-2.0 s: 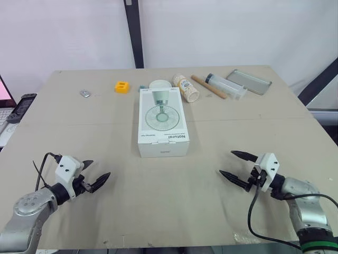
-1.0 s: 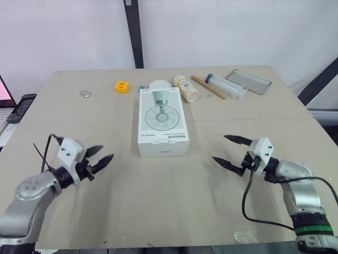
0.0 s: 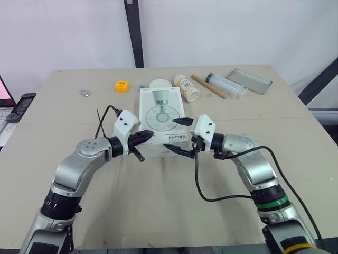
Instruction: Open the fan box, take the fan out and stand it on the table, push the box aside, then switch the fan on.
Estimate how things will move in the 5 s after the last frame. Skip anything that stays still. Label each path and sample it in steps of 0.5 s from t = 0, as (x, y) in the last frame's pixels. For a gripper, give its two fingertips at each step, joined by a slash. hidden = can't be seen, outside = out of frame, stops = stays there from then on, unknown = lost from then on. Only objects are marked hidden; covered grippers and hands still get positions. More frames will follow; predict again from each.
left gripper: (152, 131)/(154, 133) (153, 131)/(155, 132) (154, 130)/(156, 132) (155, 130)/(157, 132) (155, 130)/(157, 132) (155, 131)/(157, 132) (155, 131)/(157, 132) (155, 131)/(157, 133) (156, 131)/(158, 133) (158, 132)/(160, 134) (159, 132)/(161, 134)
right gripper: (172, 120)/(163, 144) (171, 120)/(163, 144) (171, 120)/(164, 144) (172, 121)/(164, 145) (174, 126)/(168, 152) (176, 132)/(171, 158) (179, 142)/(176, 169) (186, 164)/(186, 190) (193, 153)/(186, 173) (189, 149)/(181, 168) (189, 151)/(181, 171)

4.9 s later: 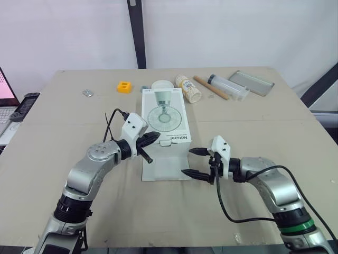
left gripper: (158, 132)/(161, 134) (159, 132)/(161, 133) (159, 132)/(161, 133) (159, 132)/(161, 133) (158, 132)/(161, 133) (157, 132)/(160, 134) (151, 131)/(153, 132) (140, 126)/(142, 128) (136, 121)/(139, 123) (141, 116)/(144, 117) (153, 123)/(156, 125)
right gripper: (189, 150)/(181, 170) (189, 155)/(182, 175) (190, 157)/(183, 178) (188, 151)/(180, 170) (185, 156)/(176, 176) (186, 153)/(179, 174) (186, 156)/(181, 179) (187, 150)/(180, 173) (186, 130)/(178, 148) (180, 126)/(180, 128) (178, 132)/(177, 133)

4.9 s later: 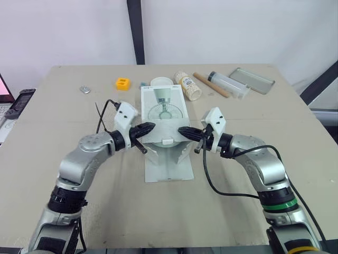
right gripper: (178, 129)/(177, 130) (175, 144)/(174, 146) (186, 153)/(185, 155) (192, 145)/(192, 147) (189, 139)/(189, 141) (187, 139)/(186, 141) (186, 139)/(185, 141) (186, 139)/(185, 141) (200, 121)/(199, 123) (187, 122)/(187, 124) (172, 127)/(171, 129)

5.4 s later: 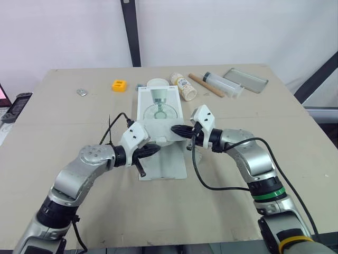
left gripper: (158, 146)/(161, 147) (143, 142)/(145, 144) (128, 139)/(130, 141) (134, 137)/(137, 138) (136, 136)/(139, 138) (138, 136)/(140, 138) (147, 143)/(149, 145) (159, 160)/(161, 161) (164, 167)/(166, 168) (166, 166)/(168, 167) (167, 165)/(170, 166)

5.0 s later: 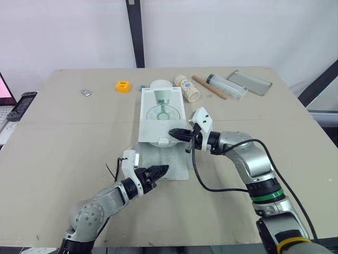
left gripper: (167, 165)/(170, 166) (164, 163)/(166, 164) (161, 162)/(163, 163) (160, 160)/(163, 161) (170, 157)/(172, 159) (175, 153)/(177, 154) (175, 148)/(177, 150) (173, 144)/(175, 146) (170, 141)/(172, 143) (166, 138)/(168, 140) (163, 136)/(165, 138)
right gripper: (169, 131)/(168, 133) (167, 131)/(167, 133) (165, 132)/(165, 134) (164, 132)/(163, 134) (165, 132)/(164, 134) (166, 132)/(165, 134) (169, 131)/(168, 133) (178, 126)/(177, 128) stops

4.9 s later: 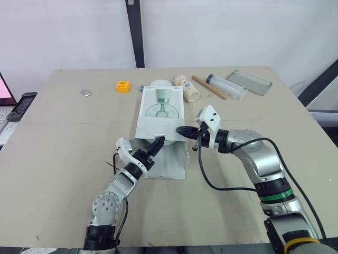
mint green desk fan: (162, 123) (162, 123) (162, 129) (162, 138) (161, 147) (161, 149) (161, 150) (161, 151) (160, 162) (159, 168) (157, 169)
left gripper: (163, 136)/(165, 138) (163, 137)/(164, 139) (161, 144)/(163, 146) (160, 156)/(162, 158) (159, 169)/(160, 170) (158, 168)/(159, 170) (157, 165)/(158, 167) (156, 162)/(158, 164) (154, 174)/(155, 176) (153, 184)/(154, 186) (152, 190)/(154, 192)
right gripper: (176, 128)/(176, 130) (177, 128)/(176, 130) (175, 128)/(175, 130) (173, 129)/(173, 131) (171, 130)/(171, 132) stops

